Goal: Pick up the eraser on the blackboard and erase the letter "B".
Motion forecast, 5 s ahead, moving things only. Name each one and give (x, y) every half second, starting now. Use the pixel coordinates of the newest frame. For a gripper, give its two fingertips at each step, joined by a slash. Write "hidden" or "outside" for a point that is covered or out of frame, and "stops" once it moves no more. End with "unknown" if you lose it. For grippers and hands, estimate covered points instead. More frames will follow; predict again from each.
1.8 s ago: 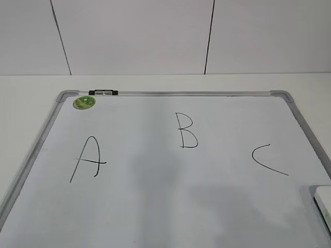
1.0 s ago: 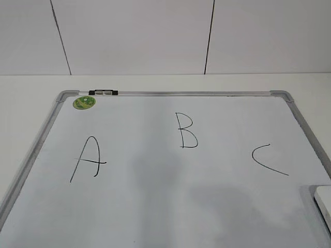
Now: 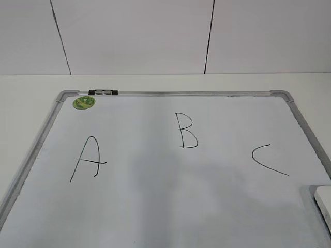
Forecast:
white board eraser: (327, 208) (327, 208) (327, 208) (327, 208) (327, 208) (327, 208) (327, 208) (327, 208) (327, 208) (327, 208) (330, 201)
left gripper: outside outside outside (13, 141)/(27, 142) (21, 149)/(33, 149) (25, 151)/(34, 151) (28, 152)/(35, 153) stops

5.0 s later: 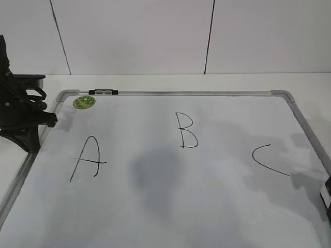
white board eraser: (330, 200) (326, 167) (271, 145) (217, 123) (211, 128) (189, 134) (174, 139) (170, 124) (207, 107) (187, 116) (167, 125)
right gripper: (330, 221)/(330, 217) (325, 185)/(329, 180) (261, 152)/(280, 148) (199, 121)/(232, 118) (194, 127)/(225, 123) (172, 135)/(201, 126) (156, 142)/(187, 131) (153, 123)/(183, 118) (191, 105)/(220, 102) (171, 116)/(200, 109) (151, 126)/(180, 117)

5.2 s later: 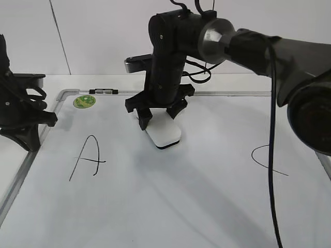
white board eraser: (159, 128) (193, 108) (227, 100) (270, 115) (289, 134) (308, 153) (311, 156) stops
right gripper: (143, 130)/(172, 119) (176, 107)/(205, 100) (207, 98)/(241, 90) (247, 114)/(286, 105) (268, 133)/(307, 127) (289, 153)/(328, 148) (293, 155)/(330, 151) (294, 156)/(330, 151) (295, 156)/(330, 151) (299, 137)/(330, 132) (305, 113)/(330, 109)

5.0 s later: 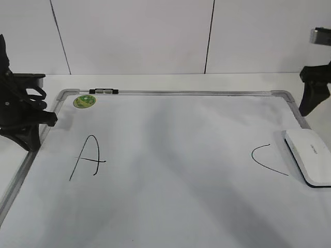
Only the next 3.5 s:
left gripper: (29, 151)/(36, 151) (25, 133)/(36, 134) (18, 130)/(28, 130) outside outside outside outside outside
right gripper: (303, 116)/(330, 112) (327, 87)/(330, 83) outside outside outside outside outside outside

